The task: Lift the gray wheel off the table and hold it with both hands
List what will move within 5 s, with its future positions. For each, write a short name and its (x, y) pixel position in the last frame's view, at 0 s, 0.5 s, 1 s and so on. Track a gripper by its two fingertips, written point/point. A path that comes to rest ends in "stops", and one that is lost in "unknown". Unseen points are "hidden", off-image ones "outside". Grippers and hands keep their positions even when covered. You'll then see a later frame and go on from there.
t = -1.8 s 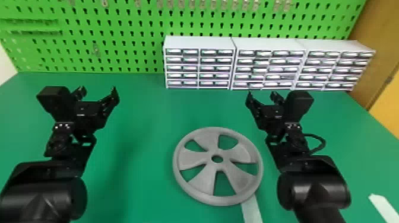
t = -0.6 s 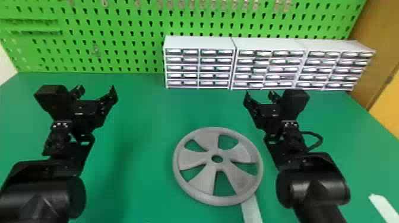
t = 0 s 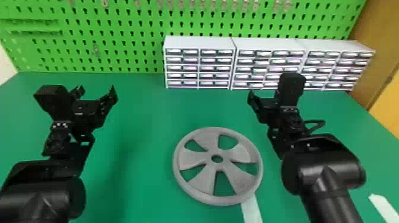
robot's right gripper: (253, 90)/(275, 90) (254, 94)/(277, 94) (257, 112)/(284, 114) (245, 140)/(271, 141) (249, 151)/(274, 152) (249, 158)/(274, 159) (250, 159)/(275, 160) (250, 159)/(275, 160) (247, 160)/(271, 162) (247, 163)/(269, 166) (249, 164)/(269, 166)

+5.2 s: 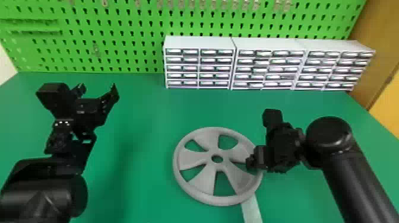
gray five-spoke wheel: (218, 166) (217, 168) (217, 169) (216, 162) (209, 143) (207, 123) (205, 104) (202, 89) (199, 83) (195, 82) (191, 84)
robot's right gripper: (251, 165)/(267, 167) (257, 168)/(261, 168) (257, 168)/(261, 168) (256, 164)/(260, 165) (247, 143)/(250, 144) (244, 120)/(247, 121) (246, 100)/(250, 100) (243, 84)/(246, 84) (243, 79)/(246, 79) (241, 77)/(245, 77) (236, 80)/(240, 80)

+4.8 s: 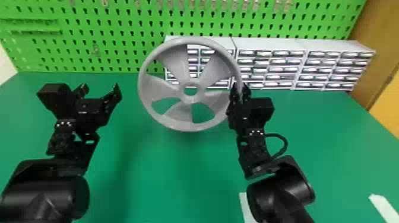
gray five-spoke wheel: (190, 83) (193, 84) (190, 80) (185, 78) (182, 75) (179, 75) stops
robot's left gripper: (91, 83)/(118, 83) (92, 84)/(120, 81) (120, 99)/(146, 95) (128, 105)/(153, 101) (127, 100)/(152, 97) (127, 100)/(151, 97) (128, 99)/(149, 96) (135, 98)/(145, 96) (137, 97)/(144, 95) (136, 97)/(142, 96) (135, 96)/(140, 95)
robot's right gripper: (236, 80)/(240, 80) (238, 80)/(242, 80) (236, 76)/(239, 75) (232, 72)/(236, 72) (230, 71)/(234, 71) (228, 71)/(232, 71) (228, 71)/(232, 71) (227, 70)/(231, 70) (227, 71)/(231, 71) (227, 73)/(231, 72) (227, 75)/(231, 75)

